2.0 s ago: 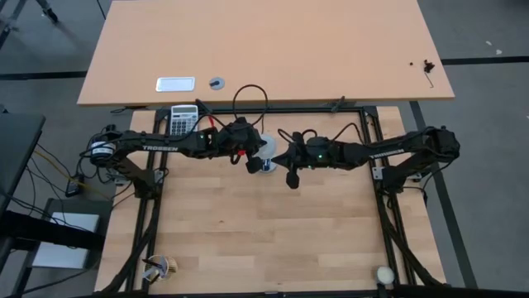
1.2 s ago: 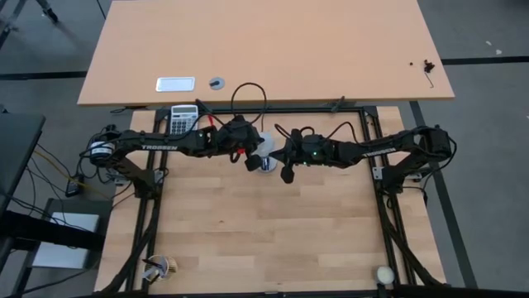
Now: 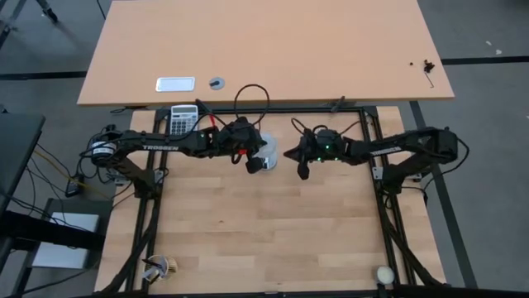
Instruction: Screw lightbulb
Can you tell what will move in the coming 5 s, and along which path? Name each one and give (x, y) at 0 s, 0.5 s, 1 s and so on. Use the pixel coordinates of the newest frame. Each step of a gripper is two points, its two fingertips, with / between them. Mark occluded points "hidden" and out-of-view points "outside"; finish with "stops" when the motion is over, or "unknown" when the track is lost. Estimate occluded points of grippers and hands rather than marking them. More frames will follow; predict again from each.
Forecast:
white light bulb: (265, 147) (267, 146) (267, 146) (267, 144) (269, 139) (274, 140) (283, 143) (283, 146) (281, 149) stops
robot's left gripper: (266, 142)/(266, 143) (266, 142)/(266, 143) (266, 142)/(266, 143) (268, 139)/(268, 140) (267, 136)/(268, 137) (270, 133)/(270, 134) (269, 129)/(269, 130) stops
robot's right gripper: (285, 154)/(285, 153) (270, 156)/(273, 146) (259, 156)/(263, 144) (261, 152)/(263, 144) (264, 148)/(267, 140) (279, 139)/(282, 133) (284, 152)/(289, 149) (283, 156)/(289, 153) (282, 156)/(290, 153) (281, 158)/(289, 153) (286, 164)/(289, 156)

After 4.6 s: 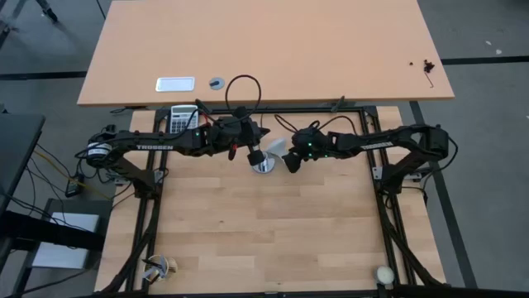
robot's left gripper: (269, 129)/(269, 130) (269, 129)/(269, 130) (269, 129)/(269, 130) (269, 129)/(269, 130) (269, 129)/(269, 130) (268, 129)/(269, 130) (268, 130)/(269, 131) (269, 129)/(269, 130) (271, 130)/(271, 132) (255, 132)/(256, 133) (240, 138)/(241, 139)
robot's right gripper: (282, 158)/(289, 151) (288, 166)/(289, 160) (294, 174)/(294, 174) (311, 171)/(311, 171) (322, 170)/(322, 170) (326, 176)/(326, 176) (328, 165)/(328, 165) (330, 160)/(330, 160) stops

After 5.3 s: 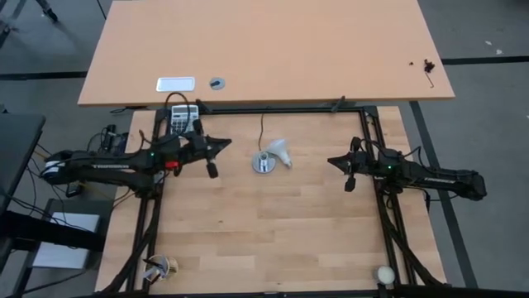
robot's left gripper: (232, 140)/(233, 141) (219, 147)/(219, 148) (213, 157)/(214, 158) (208, 168)/(208, 169) (207, 171)/(207, 171) (207, 160)/(207, 160) stops

